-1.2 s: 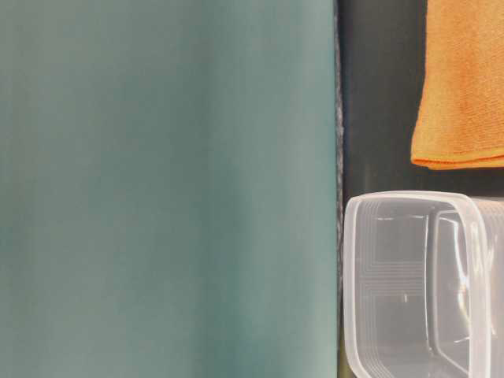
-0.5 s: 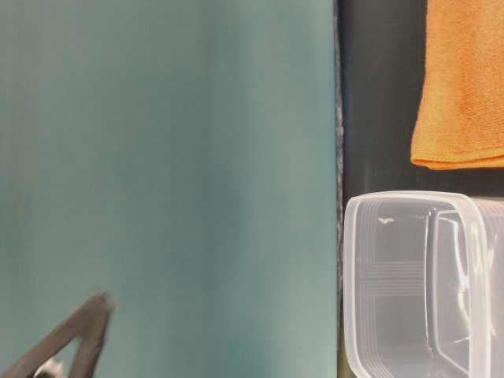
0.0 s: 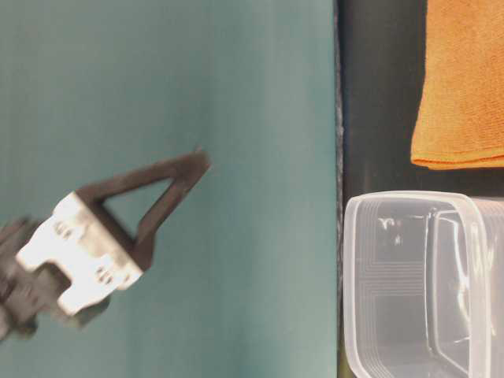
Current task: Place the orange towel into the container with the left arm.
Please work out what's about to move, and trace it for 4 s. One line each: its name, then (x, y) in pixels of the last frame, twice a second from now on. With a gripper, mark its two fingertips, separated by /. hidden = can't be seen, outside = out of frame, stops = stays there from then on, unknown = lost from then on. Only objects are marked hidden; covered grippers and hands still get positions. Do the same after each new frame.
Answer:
orange towel: (469, 79) (469, 79) (469, 79) (472, 77) (405, 53) (272, 204) (314, 301) (358, 310) (435, 317)
black and white robot gripper: (202, 152)/(209, 161) (361, 42)/(366, 53) (502, 61)/(502, 66) (502, 58)/(502, 60) (370, 38)/(374, 42) (243, 222)/(246, 227) (287, 315)/(289, 321) (312, 322)/(319, 331) (297, 295)/(328, 323)

